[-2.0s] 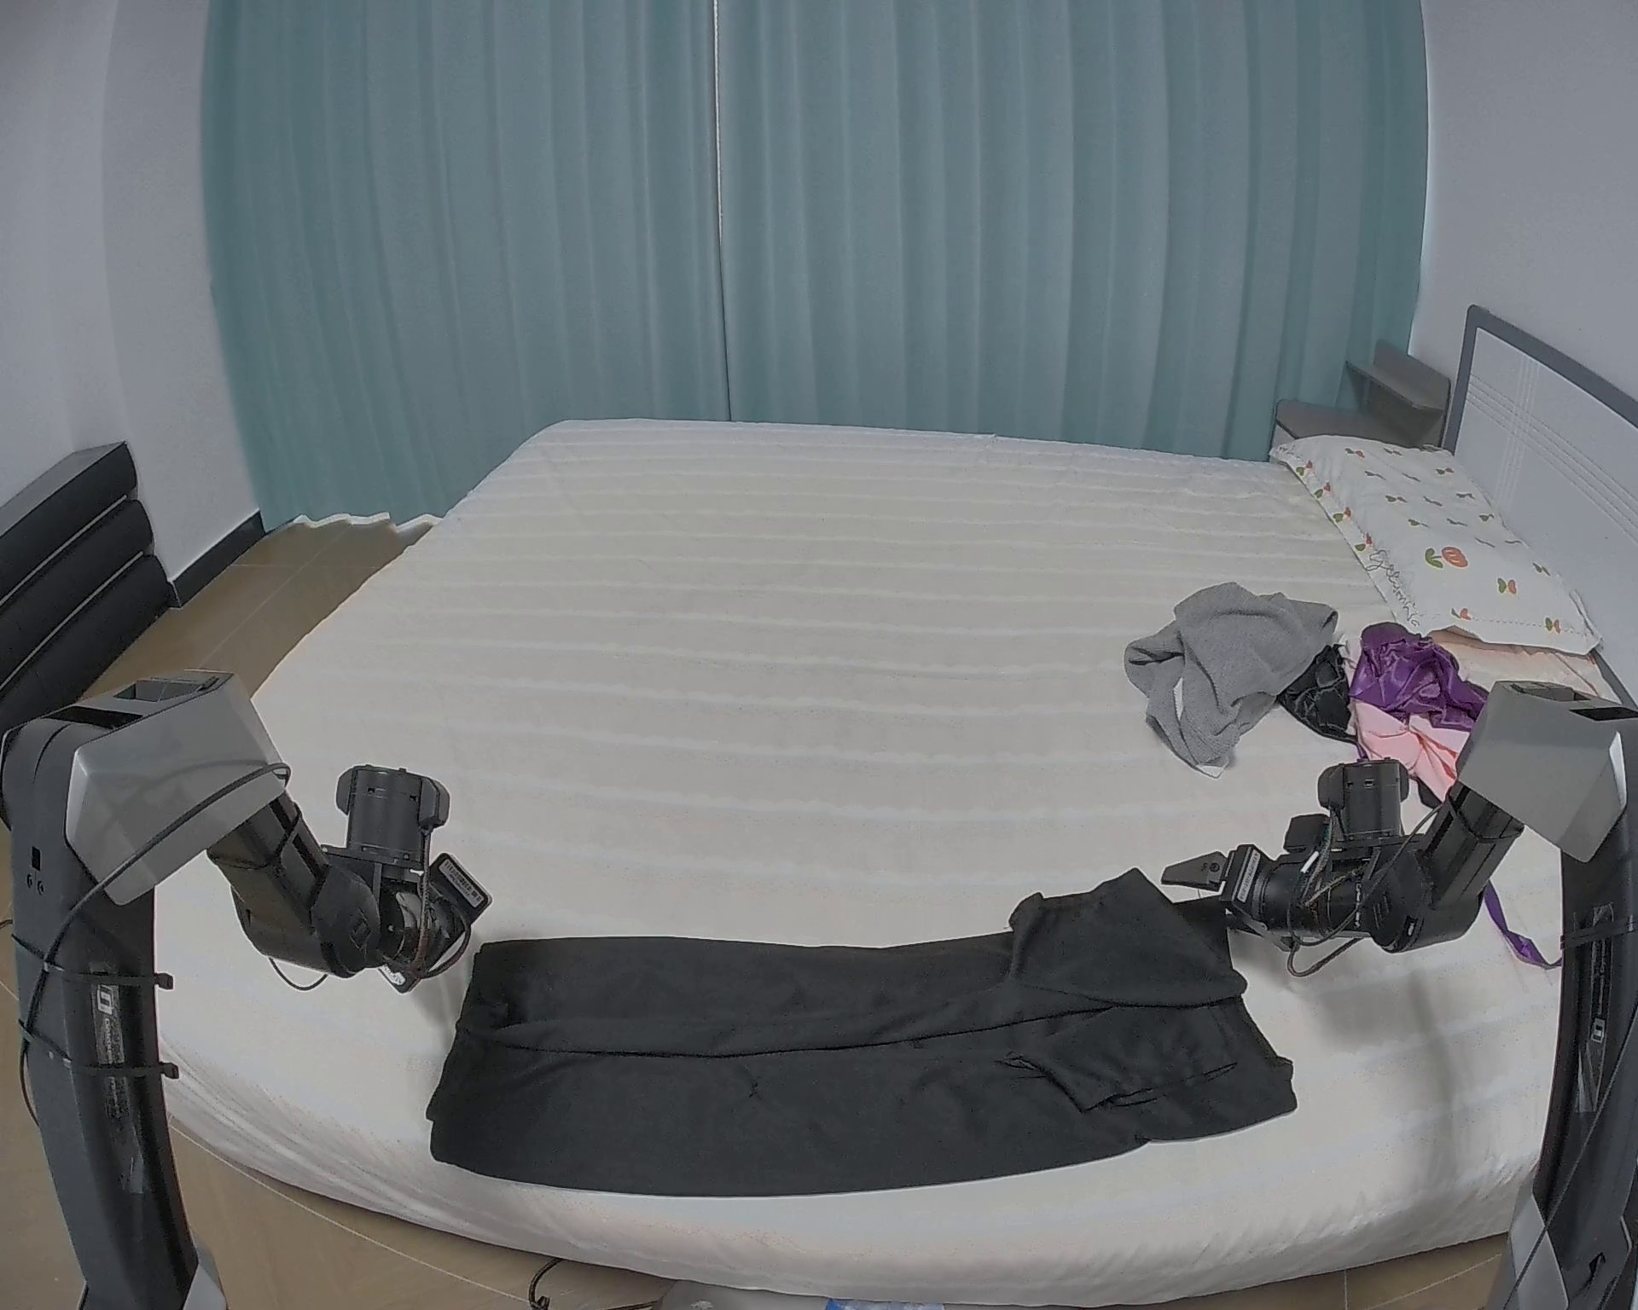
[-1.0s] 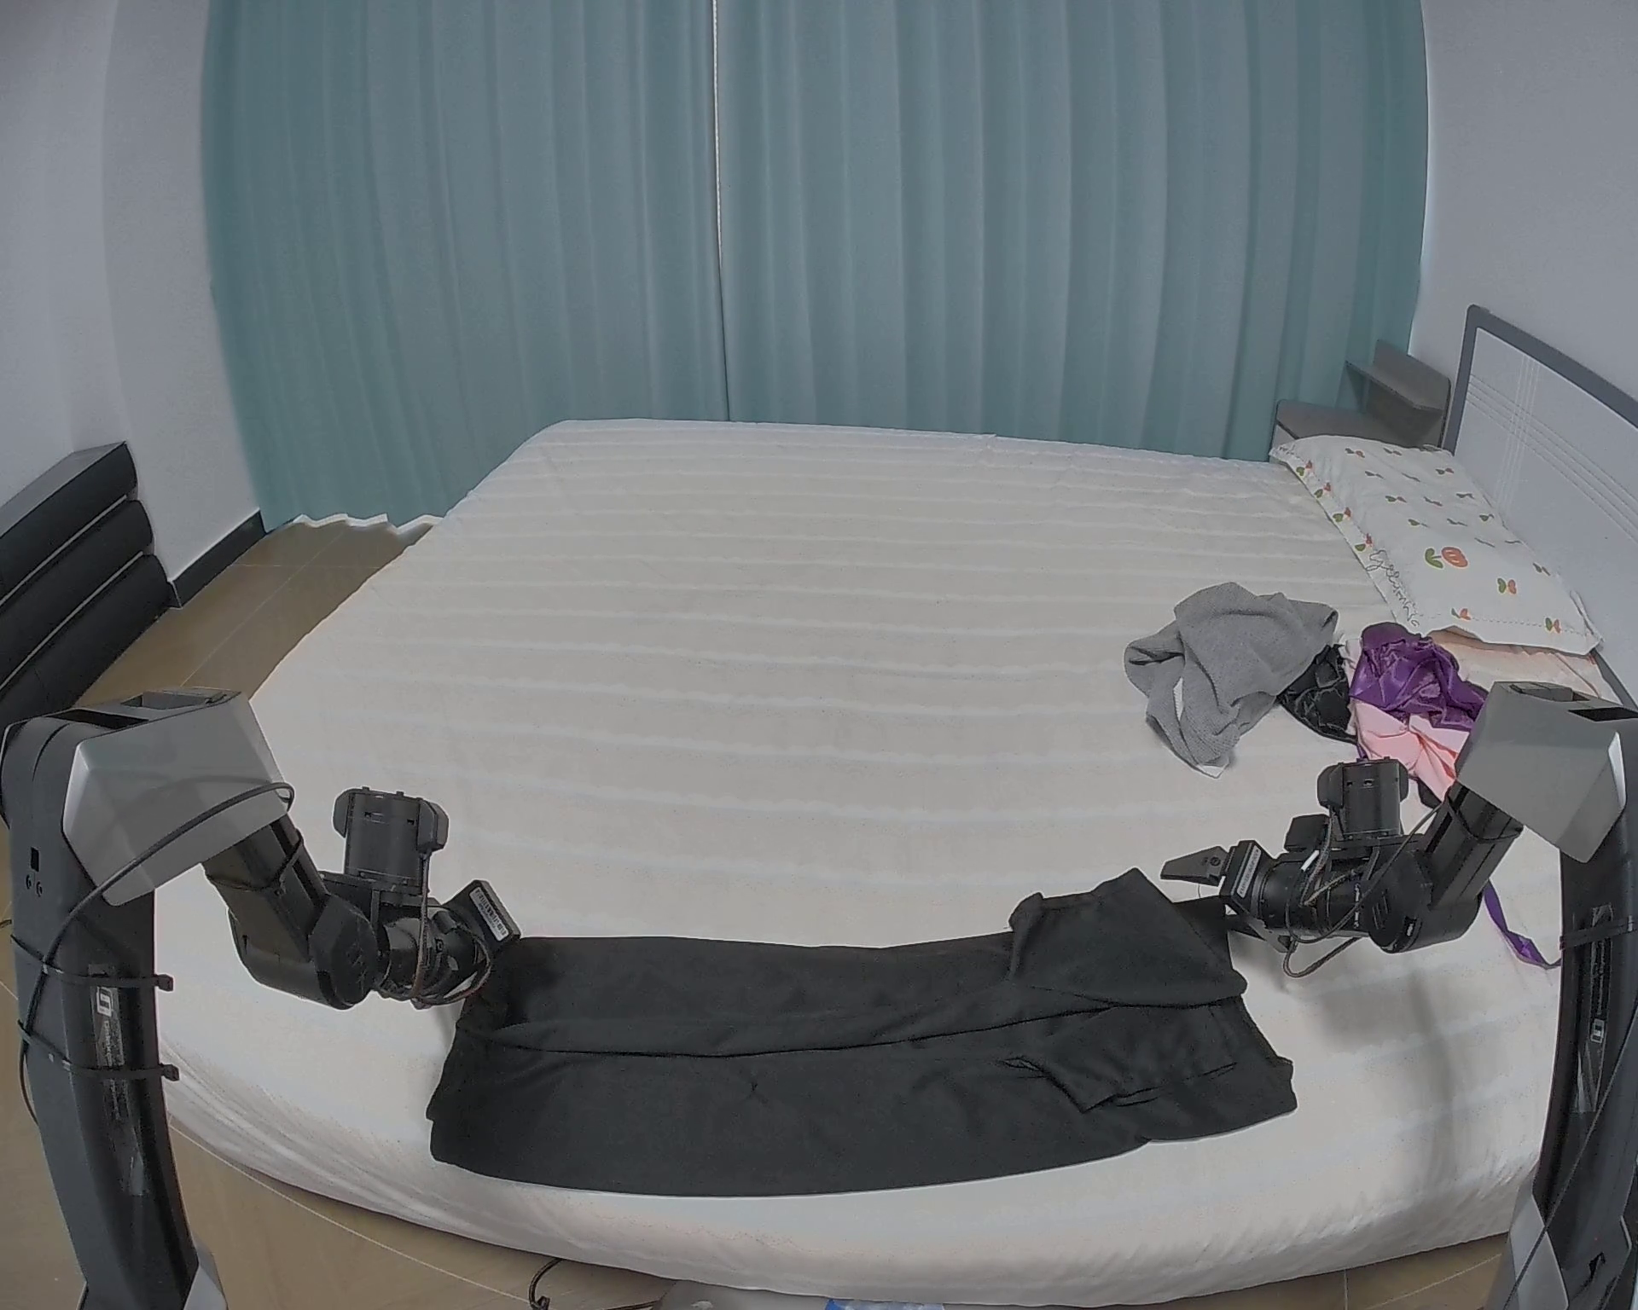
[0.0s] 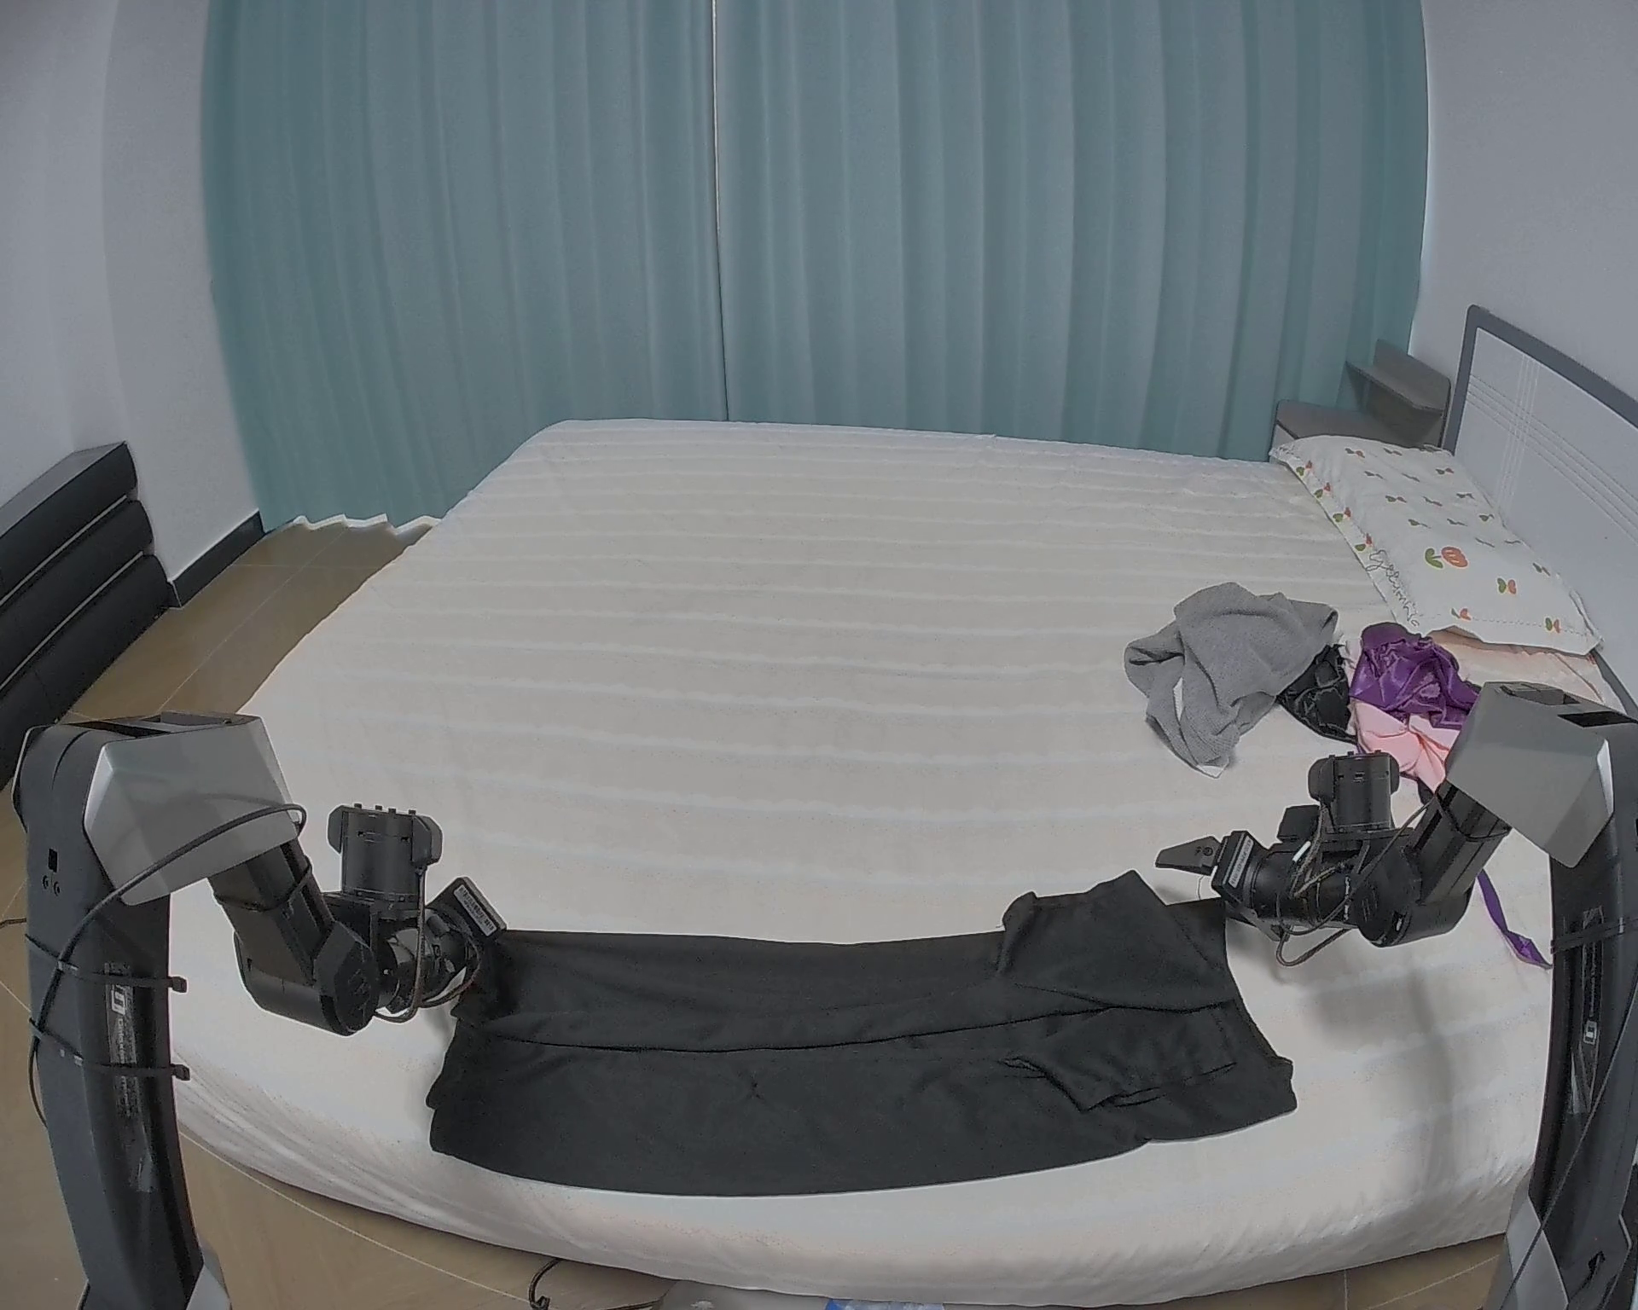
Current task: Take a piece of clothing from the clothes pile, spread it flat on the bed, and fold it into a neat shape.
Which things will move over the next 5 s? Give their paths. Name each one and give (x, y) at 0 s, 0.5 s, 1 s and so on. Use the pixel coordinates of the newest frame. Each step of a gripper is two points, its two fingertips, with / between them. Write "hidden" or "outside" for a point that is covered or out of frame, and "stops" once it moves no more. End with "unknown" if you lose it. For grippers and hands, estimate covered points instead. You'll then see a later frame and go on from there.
robot's left gripper: (472, 934)/(476, 931) (472, 934)/(476, 931) (470, 939)/(477, 933) (443, 964)/(504, 888) (423, 949)/(476, 866) (423, 948)/(476, 865) (423, 948)/(477, 865) (423, 948)/(477, 865) (418, 963)/(474, 878) (423, 1021)/(486, 936) (474, 1003)/(496, 978)
robot's right gripper: (1161, 862)/(1220, 910) (1192, 880)/(1195, 883) (1193, 875)/(1203, 884) (1175, 826)/(1228, 876) (1134, 906)/(1201, 929) (1142, 941)/(1177, 951) (1175, 957)/(1178, 958) (1202, 968)/(1205, 969) (1191, 978)/(1224, 988) (1188, 950)/(1255, 1000) (1178, 949)/(1250, 1008)

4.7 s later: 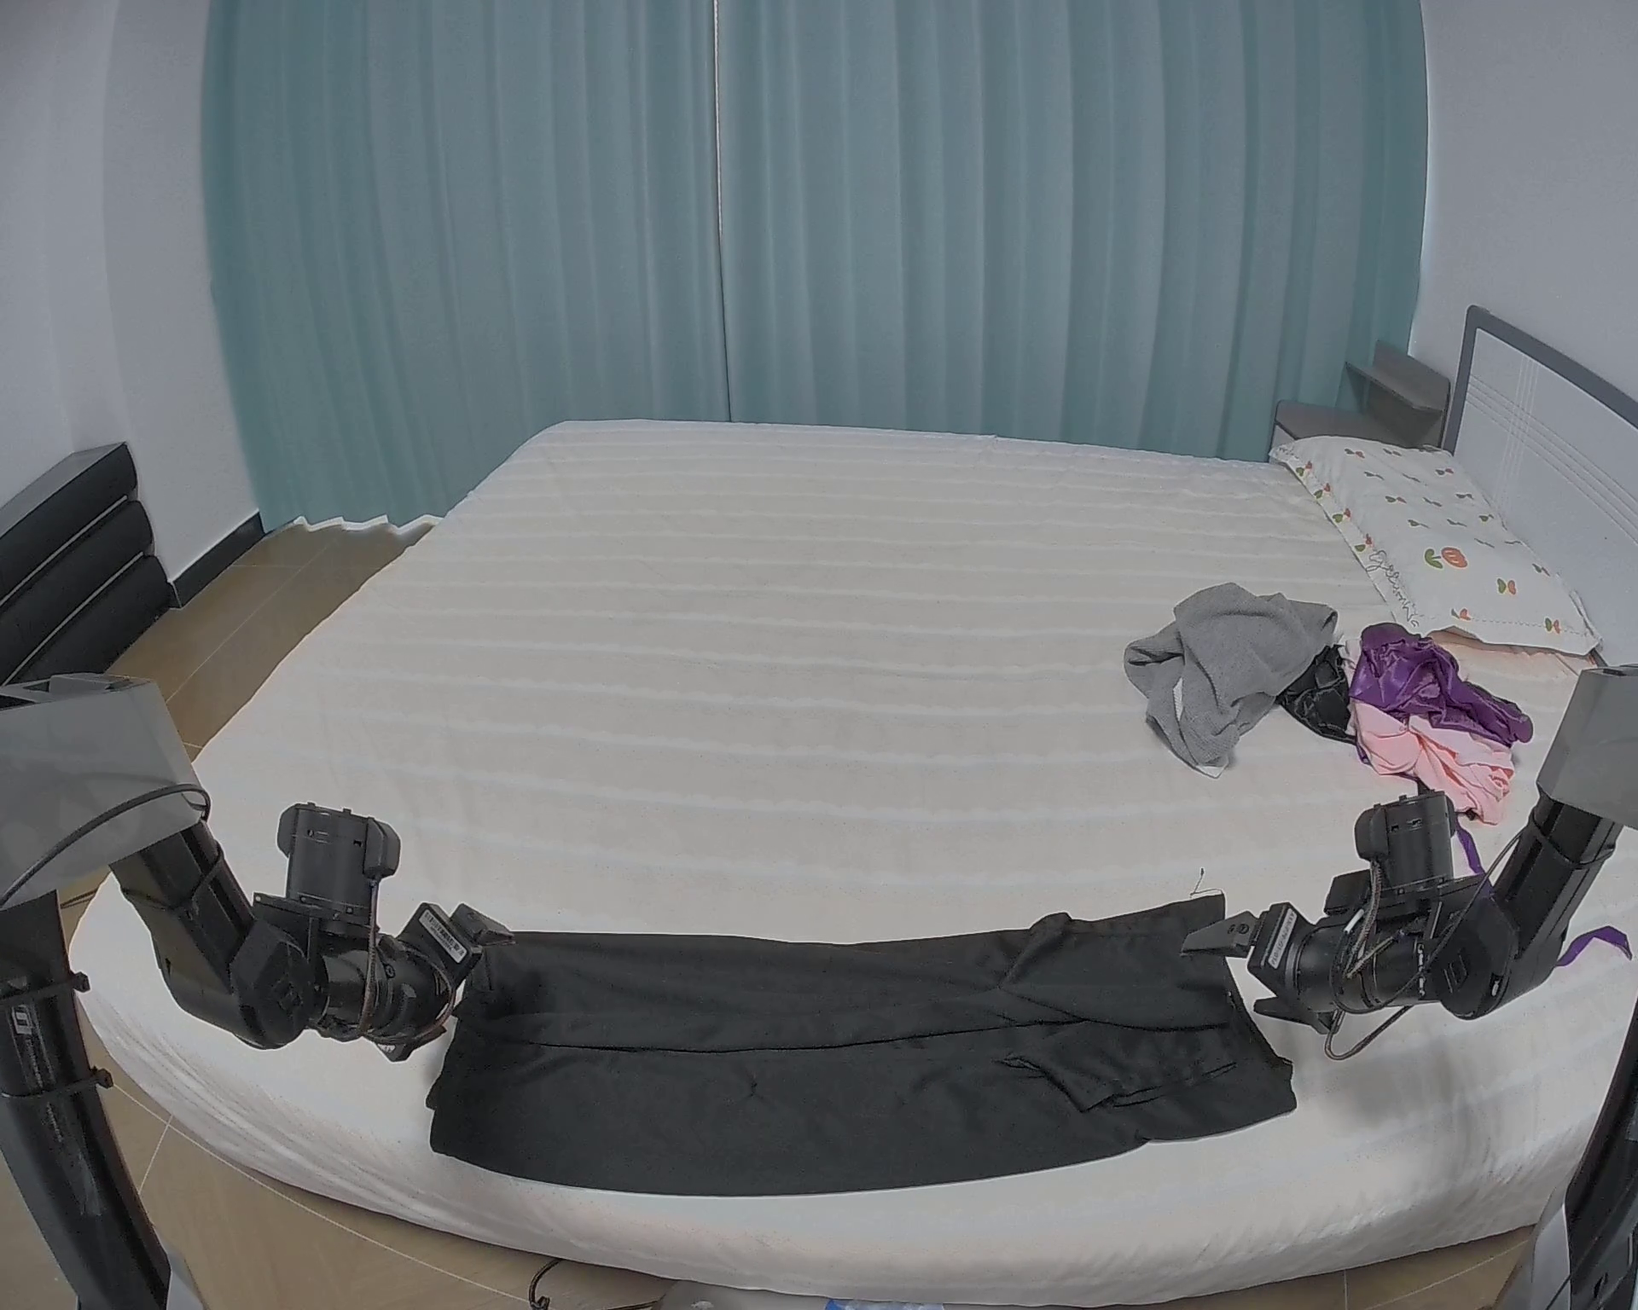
black garment: (863, 1054) (863, 1054) (863, 1054) (857, 1030) (851, 1003) (854, 1026) (858, 1048) stops
robot's left gripper: (440, 1026)/(505, 940) (479, 991)/(483, 986) (470, 962)/(474, 957) (469, 956)/(473, 952) (444, 839)/(447, 834) (407, 826)/(410, 820) (426, 964)/(430, 959) (413, 1037)/(479, 959) (422, 958)/(486, 873) (449, 958)/(501, 907) (471, 948)/(475, 945)
robot's right gripper: (1188, 948)/(1257, 1006) (1179, 952)/(1255, 1009) (1157, 950)/(1236, 1004) (1191, 970)/(1196, 973) (1184, 844)/(1189, 848) (1180, 807)/(1184, 812) (1196, 949)/(1201, 952) (1154, 941)/(1222, 983) (1161, 868)/(1230, 925) (1149, 872)/(1215, 926) (1185, 893)/(1189, 896)

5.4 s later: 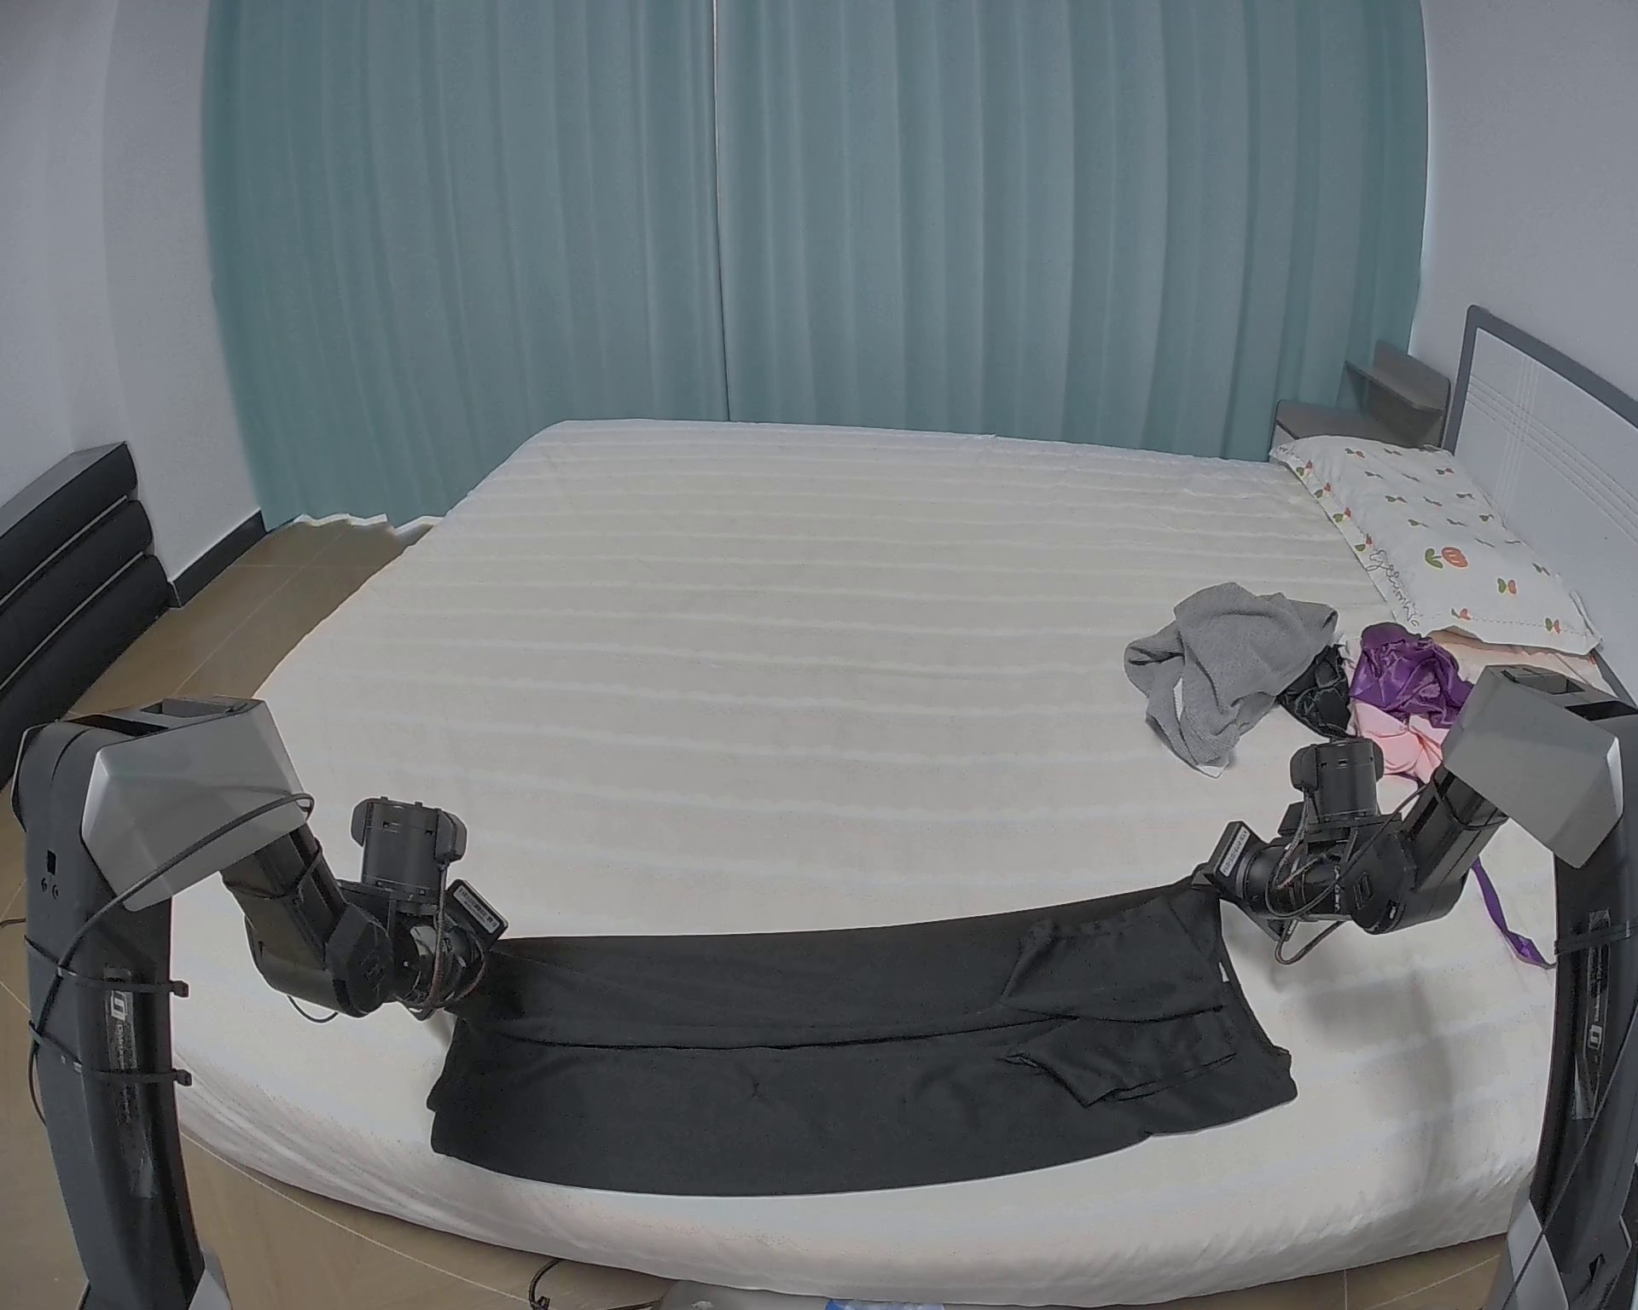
black garment: (865, 1046) (865, 1049) (865, 1049) (864, 1017) (861, 991) stops
robot's left gripper: (468, 949)/(471, 945) (434, 981)/(495, 903) (396, 1020)/(459, 931) (419, 1094)/(488, 1008) (422, 1084)/(503, 1018) (450, 1062)/(475, 1042) (447, 1066)/(452, 1063) (412, 1089)/(486, 1017) (402, 1058)/(468, 977) (397, 1047)/(459, 964) (413, 1009)/(474, 924)
robot's right gripper: (1202, 883)/(1206, 887) (1180, 851)/(1241, 913) (1216, 883)/(1268, 954) (1220, 918)/(1268, 993) (1216, 924)/(1264, 998) (1217, 923)/(1265, 997) (1216, 925)/(1262, 1000) (1216, 926)/(1263, 1000) (1216, 930)/(1263, 1004) (1184, 957)/(1237, 1028) (1161, 962)/(1216, 1036)

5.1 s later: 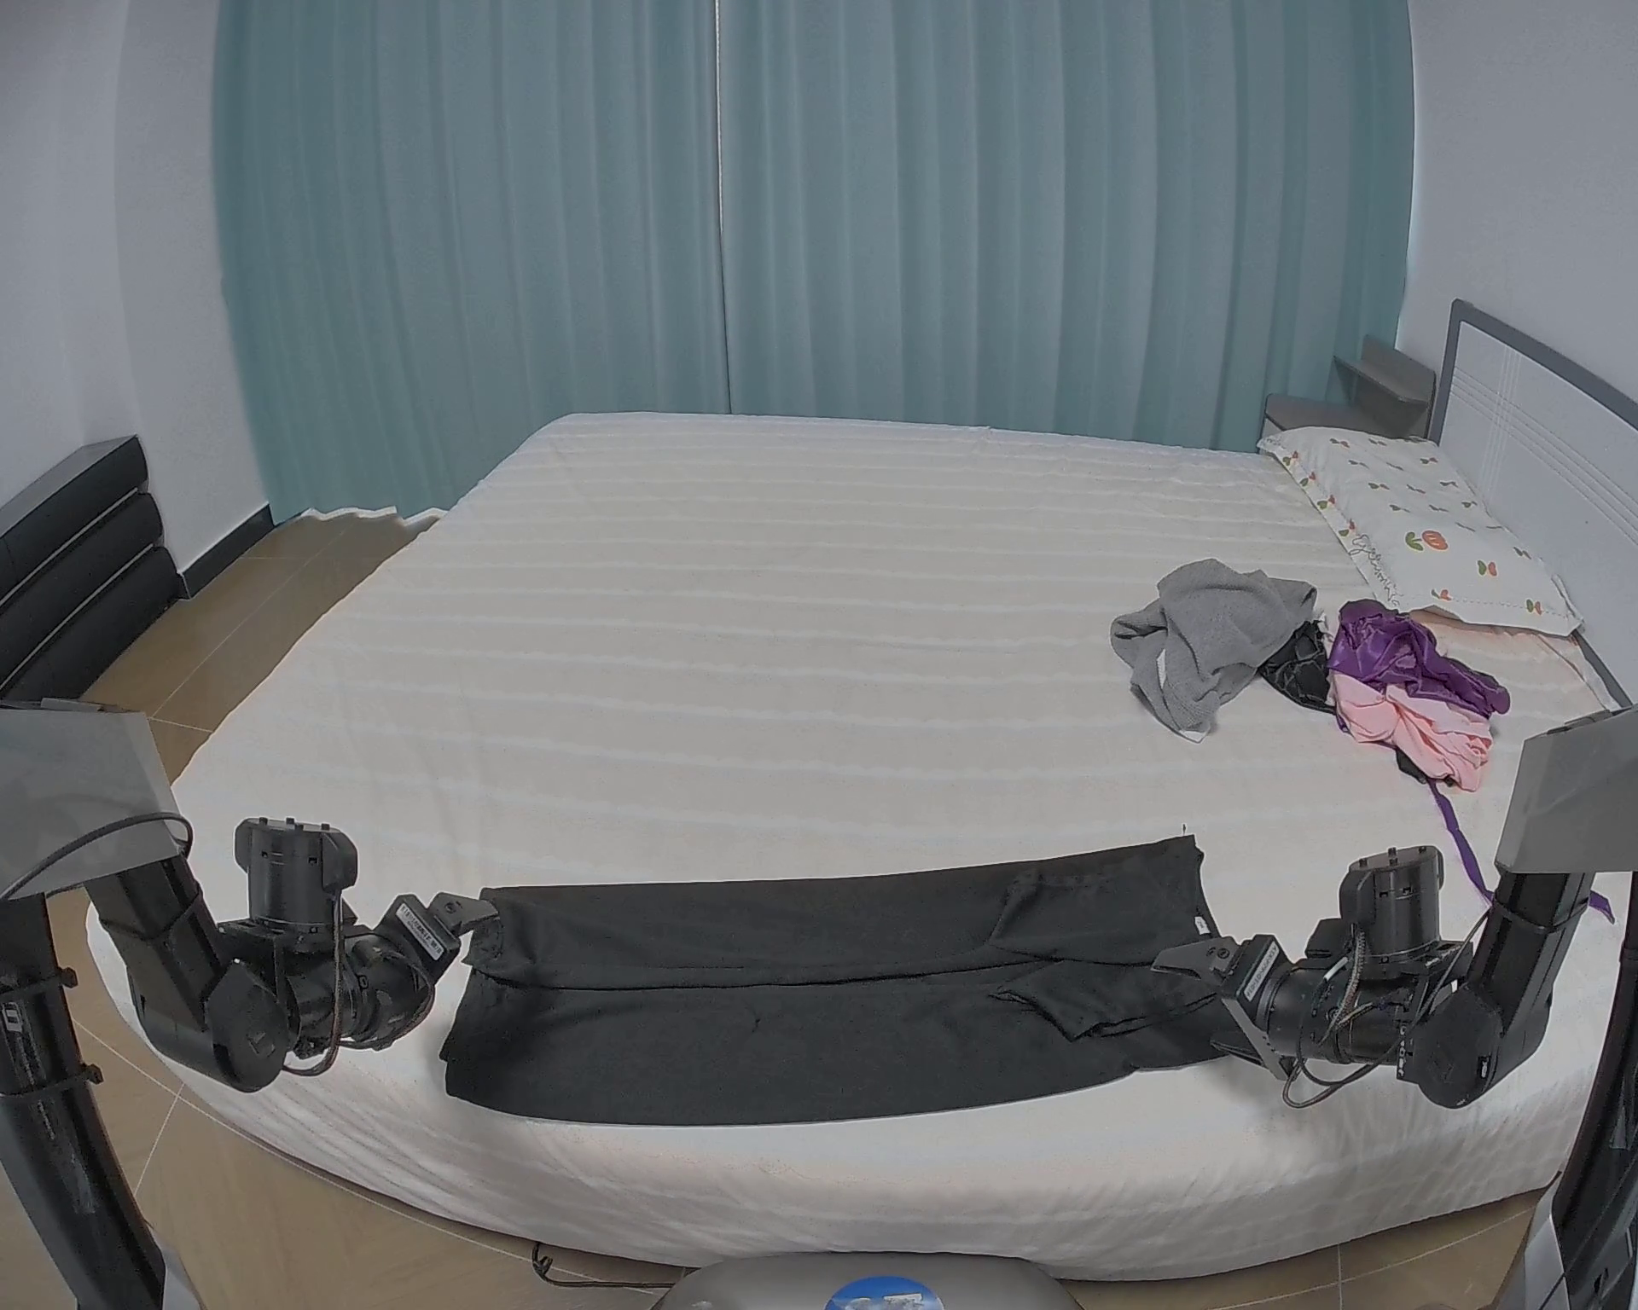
black garment: (857, 988) (857, 988) (858, 988) (859, 988) (860, 983) (860, 972) (844, 966) (825, 961) (799, 957) (747, 958) (696, 959)
robot's left gripper: (427, 998)/(490, 916) (452, 972)/(536, 924) (462, 978)/(550, 941) (484, 987)/(549, 962) (499, 958)/(506, 955) (499, 947)/(506, 944) (507, 907)/(514, 903) (536, 891)/(543, 887) (594, 870)/(602, 866) (699, 842)/(708, 839) (778, 841)/(787, 837)
robot's right gripper: (1161, 963)/(1217, 1037) (1160, 969)/(1216, 1042) (1158, 973)/(1214, 1045) (1157, 972)/(1214, 1044) (1179, 957)/(1231, 1032) (1203, 932)/(1250, 1010) (1210, 920)/(1256, 1000) (1215, 916)/(1259, 997) (1210, 924)/(1254, 1003) stops

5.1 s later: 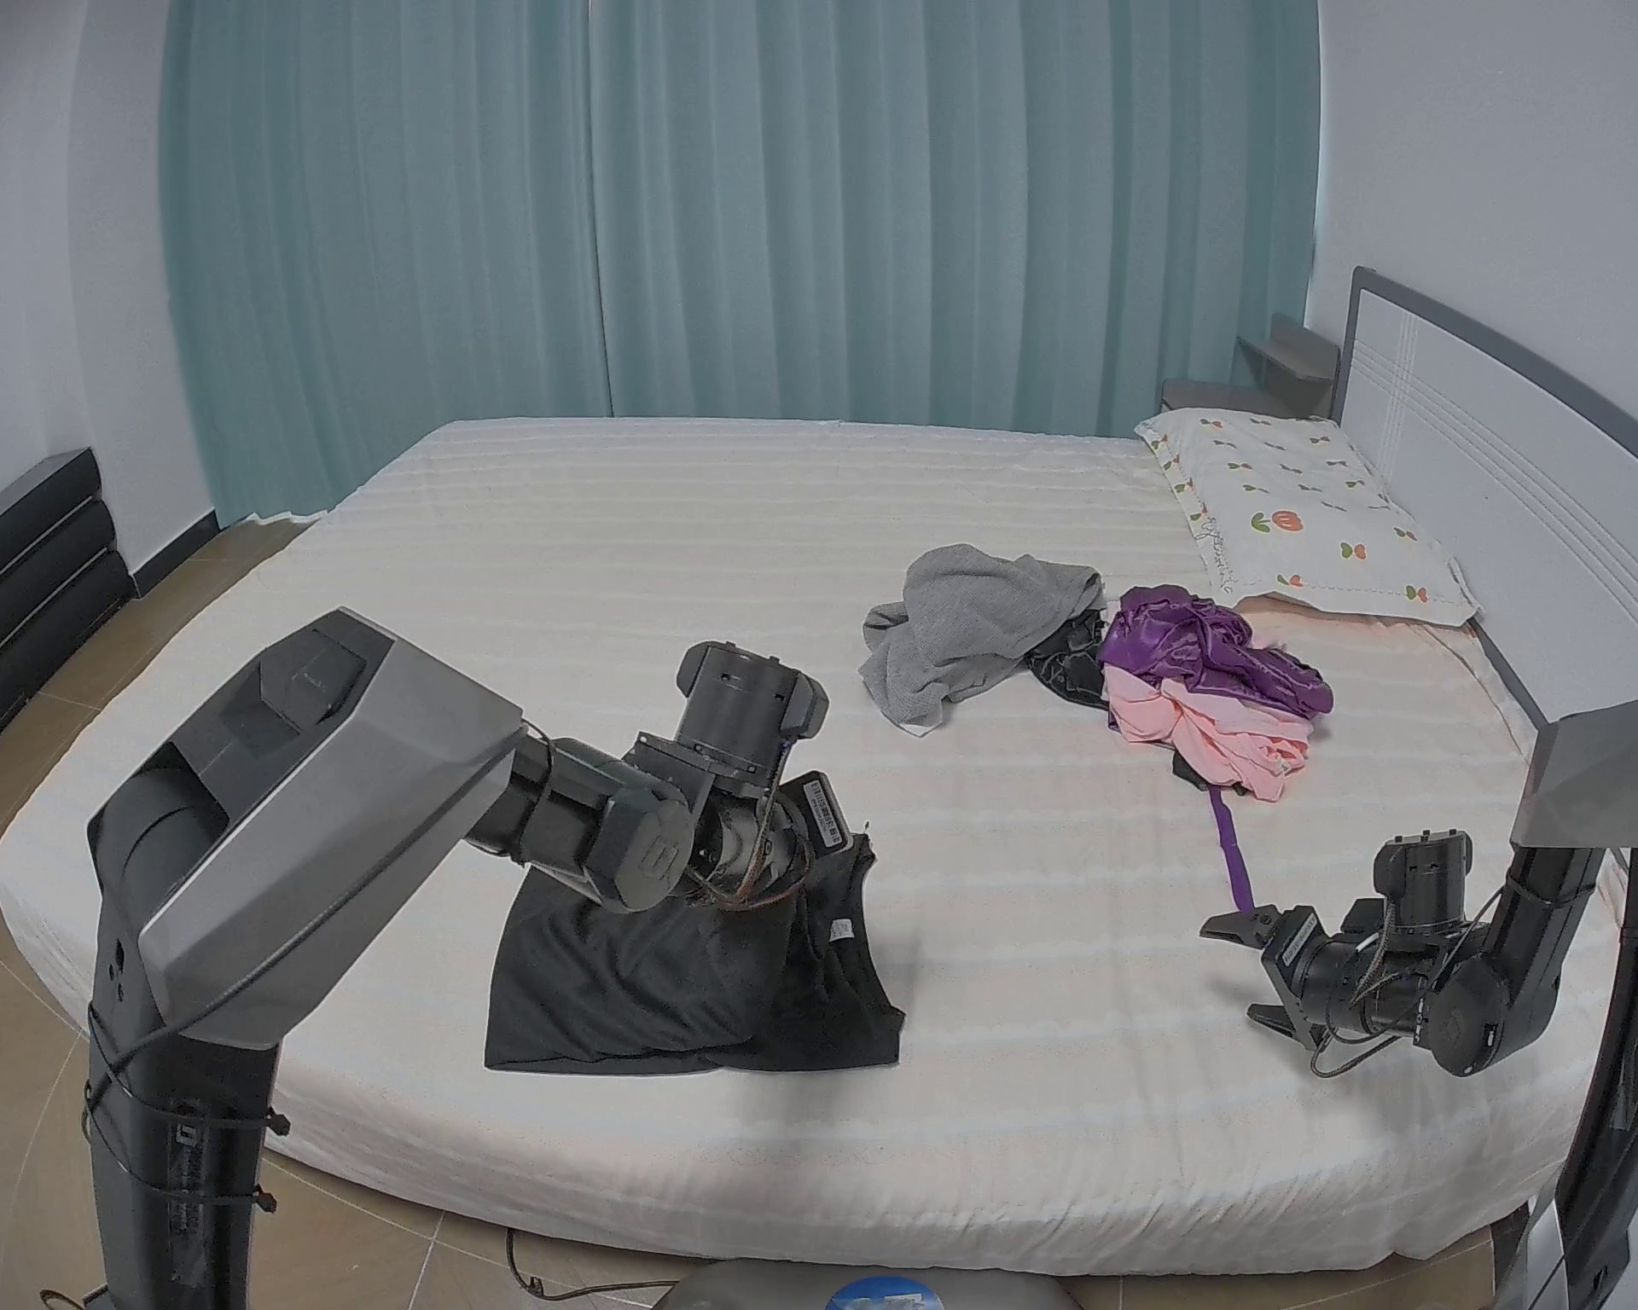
black garment: (686, 959) (690, 964) (691, 965) (707, 966) (779, 968) (883, 972) (925, 982) stops
robot's left gripper: (790, 843)/(799, 839) (769, 869)/(878, 821) (681, 898)/(784, 823) (601, 935)/(673, 835) (593, 946)/(658, 843) (601, 964)/(669, 864) (599, 974)/(669, 874) stops
robot's right gripper: (1206, 931)/(1251, 1009) (1205, 932)/(1251, 1011) (1186, 934)/(1235, 1011) (1083, 957)/(1166, 1014) (966, 934)/(1079, 962) (930, 952)/(1049, 960) (987, 967)/(1103, 963) (1050, 967)/(1161, 979) (1096, 997)/(1205, 1005) (1101, 931)/(1203, 949) (1072, 969)/(1170, 972)

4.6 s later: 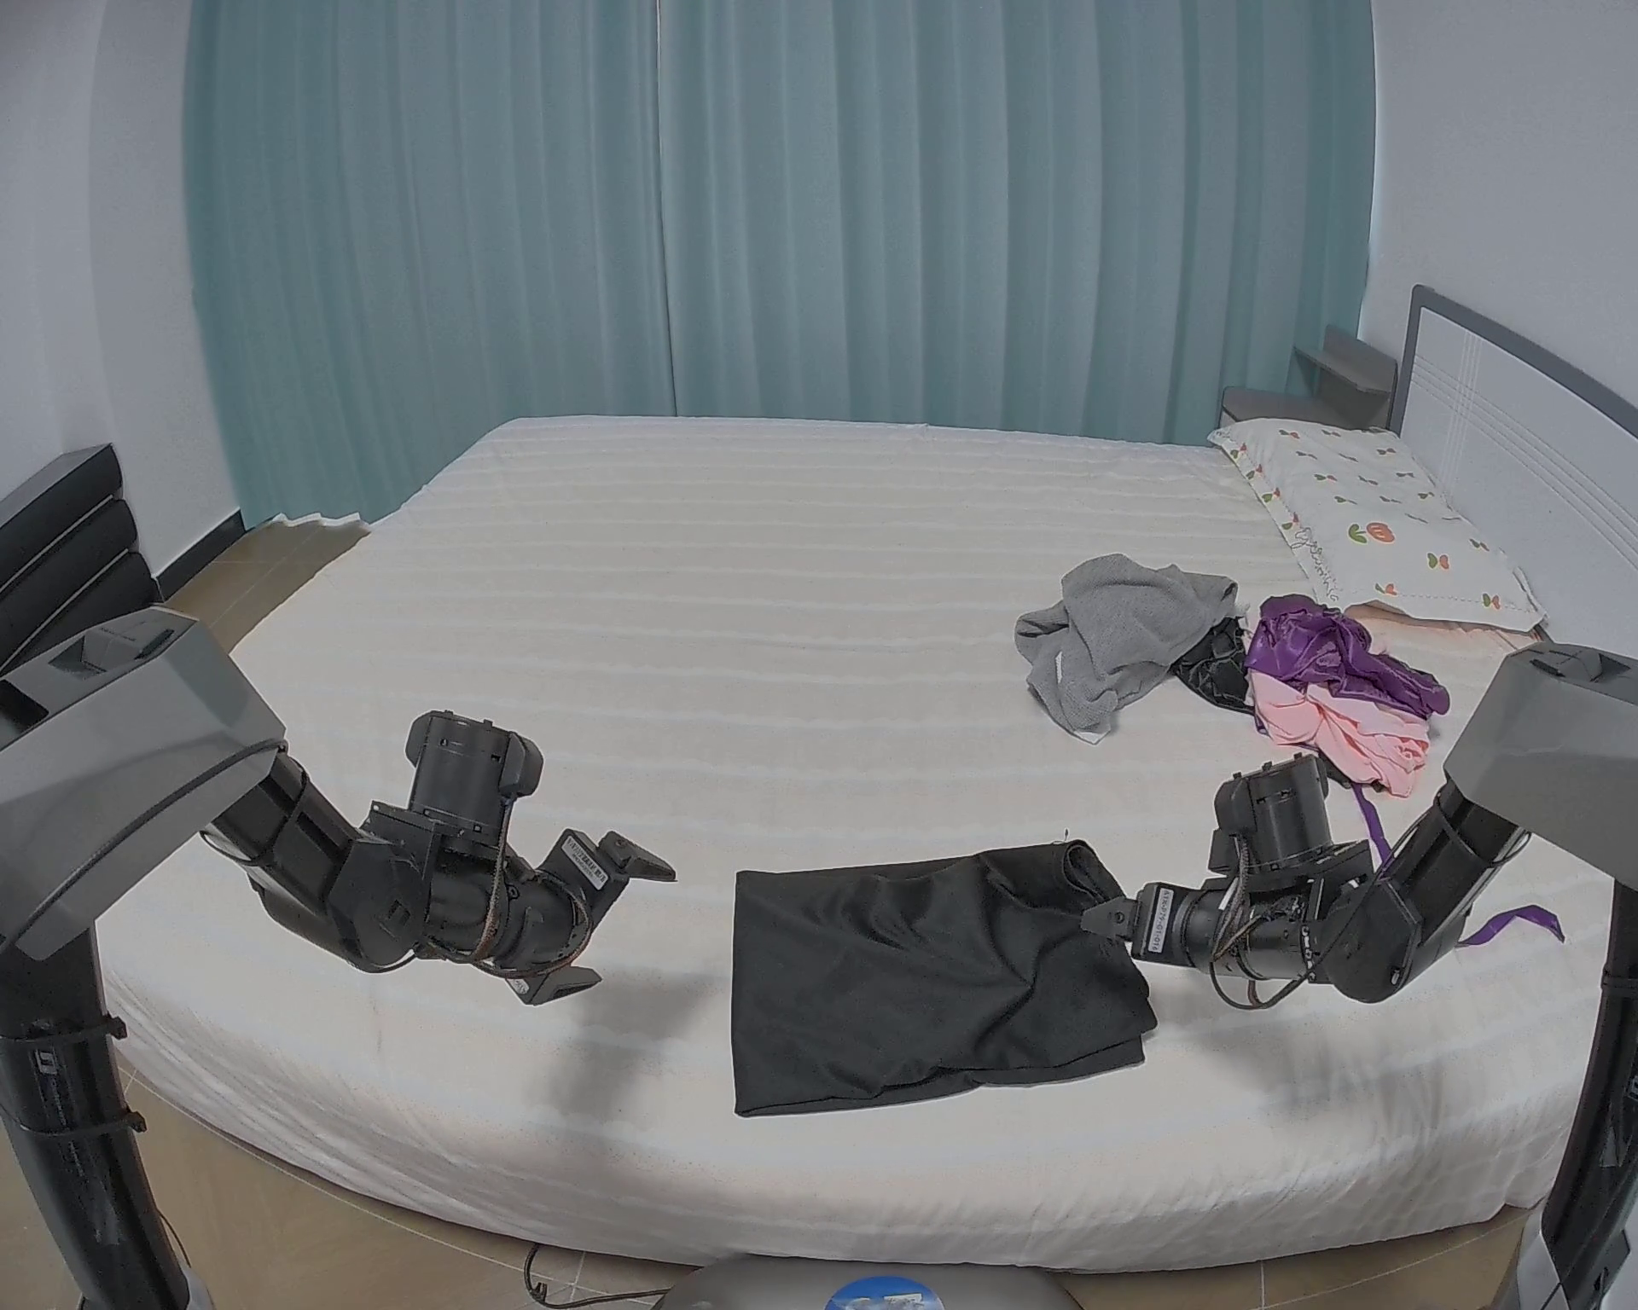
black garment: (932, 982) (932, 982) (932, 980) (936, 997) (940, 1014) (944, 1031) stops
robot's right gripper: (1091, 923)/(1191, 941) (1080, 982)/(1179, 984) (1155, 1024)/(1160, 1024) (1134, 1023)/(1208, 1025) (1084, 889)/(1172, 921) (1045, 860)/(1128, 901) (1099, 876)/(1104, 878) (1116, 872)/(1120, 874) (1128, 886)/(1133, 889) (1089, 887)/(1170, 928) (1112, 1025)/(1191, 1041)

